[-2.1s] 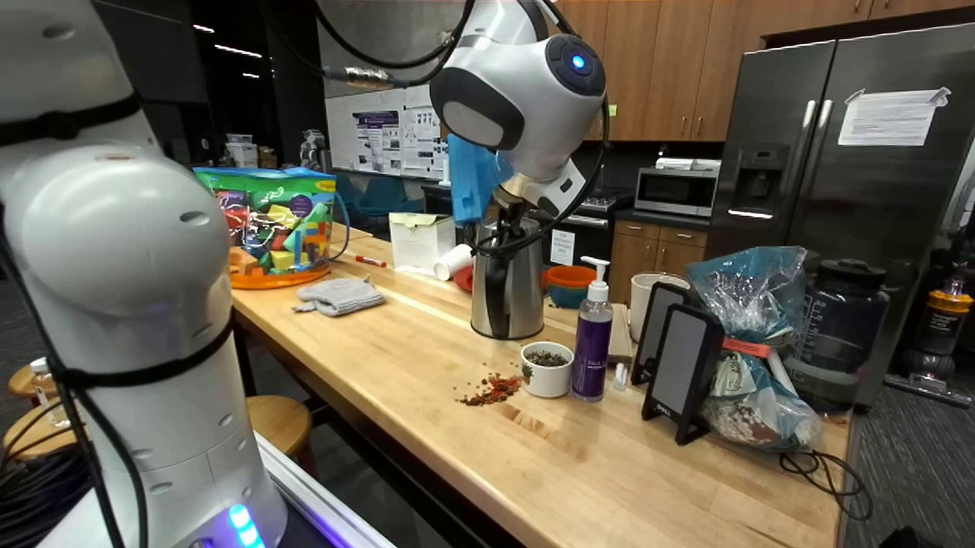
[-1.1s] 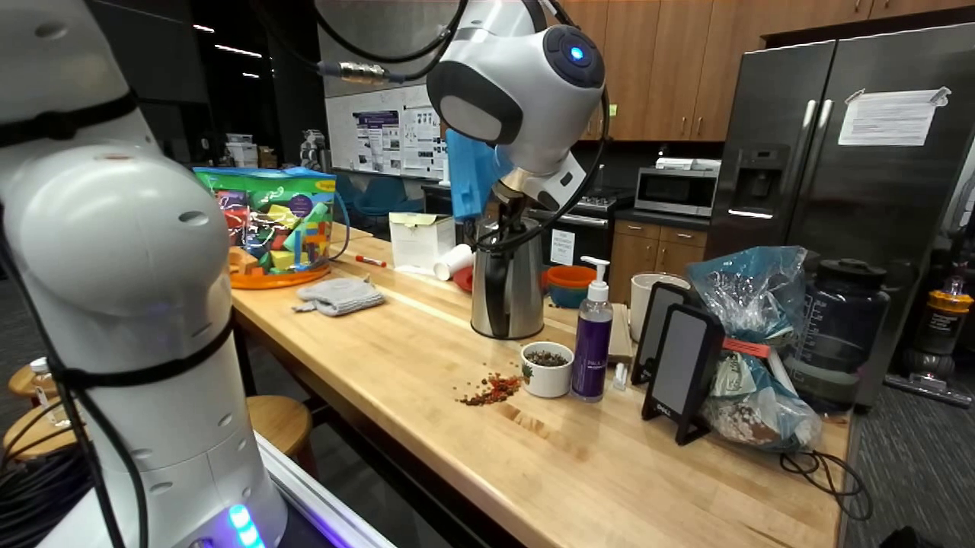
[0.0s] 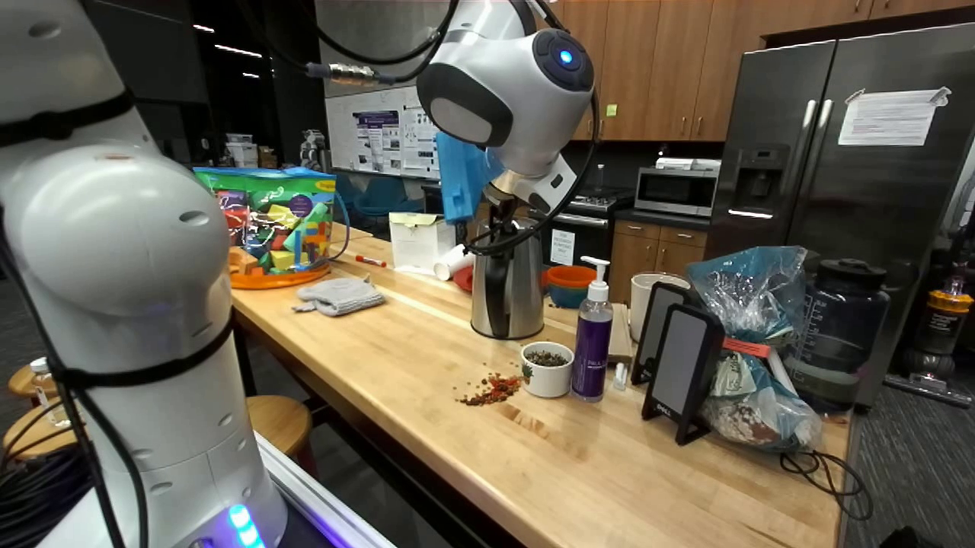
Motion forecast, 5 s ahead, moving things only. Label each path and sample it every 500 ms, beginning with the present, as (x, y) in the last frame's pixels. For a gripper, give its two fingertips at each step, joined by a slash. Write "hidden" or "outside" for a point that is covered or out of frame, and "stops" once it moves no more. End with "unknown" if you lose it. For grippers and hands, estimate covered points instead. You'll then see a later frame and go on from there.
gripper: (490, 248)/(484, 204) (487, 247)/(481, 203) (487, 245)/(480, 202) (487, 244)/(482, 201) (486, 245)/(484, 202) (487, 245)/(488, 202) (493, 245)/(495, 202) (491, 245)/(496, 201) (487, 233)/(490, 188) (500, 203)/(496, 153) (511, 186)/(488, 136)

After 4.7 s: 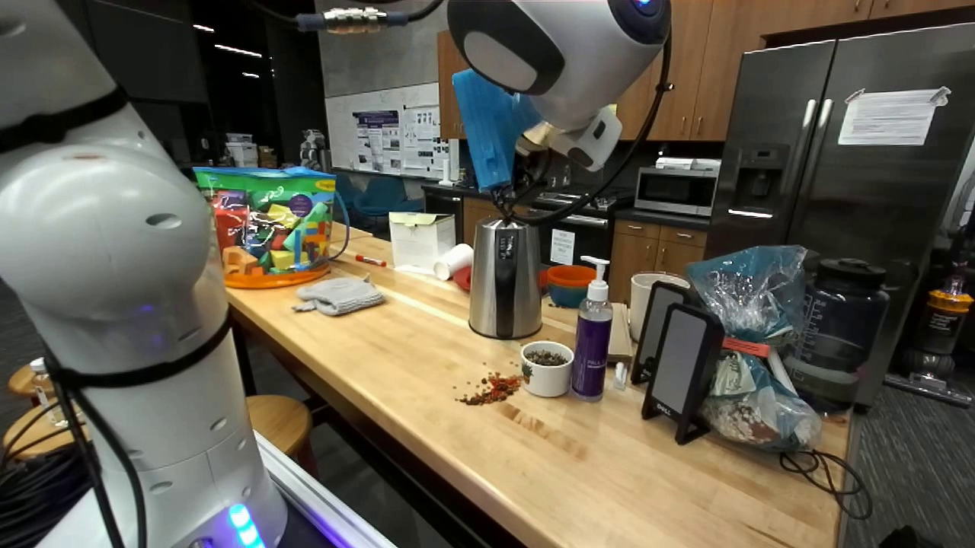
gripper: (508, 193)/(495, 141) (508, 189)/(476, 143) (498, 189)/(452, 156) (517, 154)/(466, 130) (516, 157)/(464, 133) (540, 142)/(480, 137) (523, 155)/(463, 163) (514, 169)/(461, 188) (516, 192)/(470, 216) (524, 205)/(482, 234) (526, 176)/(486, 208)

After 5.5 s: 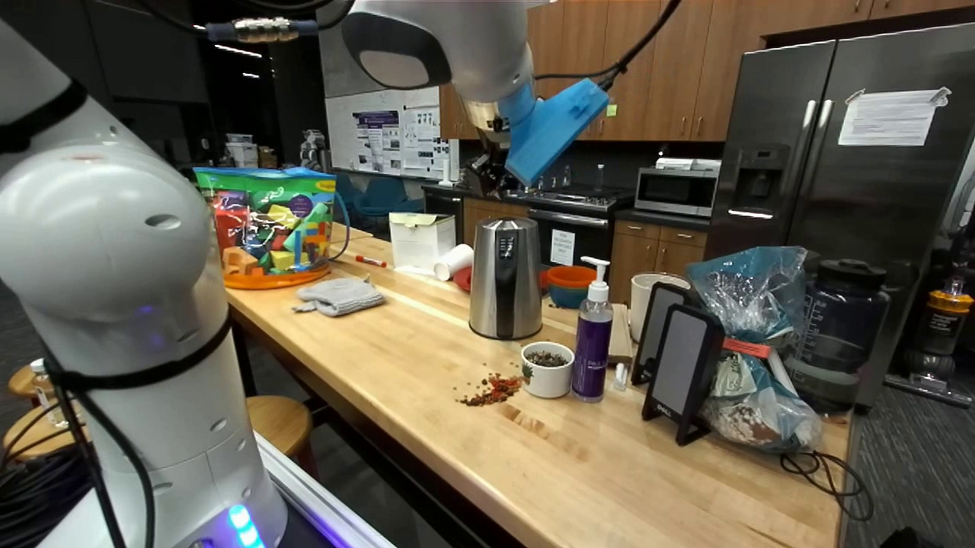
gripper: (536, 156)/(499, 194) (529, 119)/(506, 165) (518, 166)/(503, 208) (530, 198)/(518, 238) (530, 196)/(519, 236) (530, 210)/(516, 250) stops

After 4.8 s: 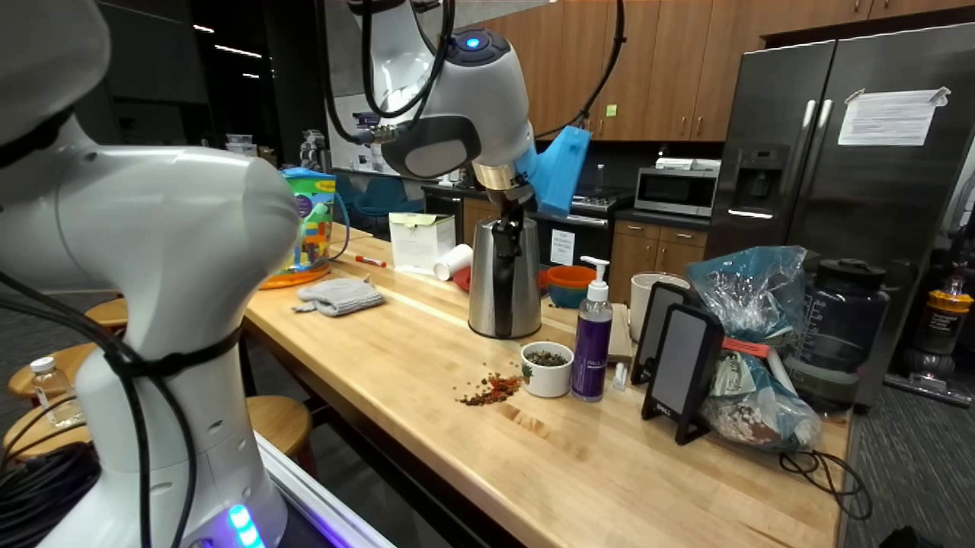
gripper: (530, 213)/(516, 253) (534, 211)/(520, 251) (539, 206)/(527, 247) (532, 202)/(523, 242) (524, 179)/(515, 221) (529, 157)/(523, 200) (499, 187)/(493, 226) (487, 201)/(481, 239) (493, 213)/(488, 251) (505, 216)/(499, 255) (509, 217)/(504, 256)

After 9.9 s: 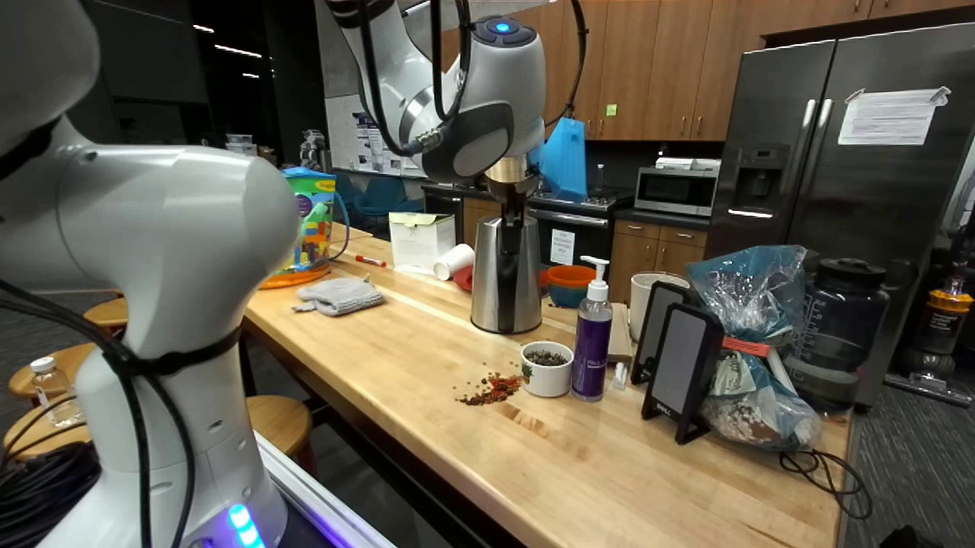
gripper: (517, 212)/(514, 252) (531, 193)/(530, 234) (517, 173)/(523, 214) (507, 148)/(515, 189) (484, 147)/(493, 187) (478, 155)/(486, 194) (477, 156)/(485, 194) (474, 161)/(481, 199) (480, 156)/(485, 190) (490, 158)/(492, 190) (498, 176)/(500, 206)

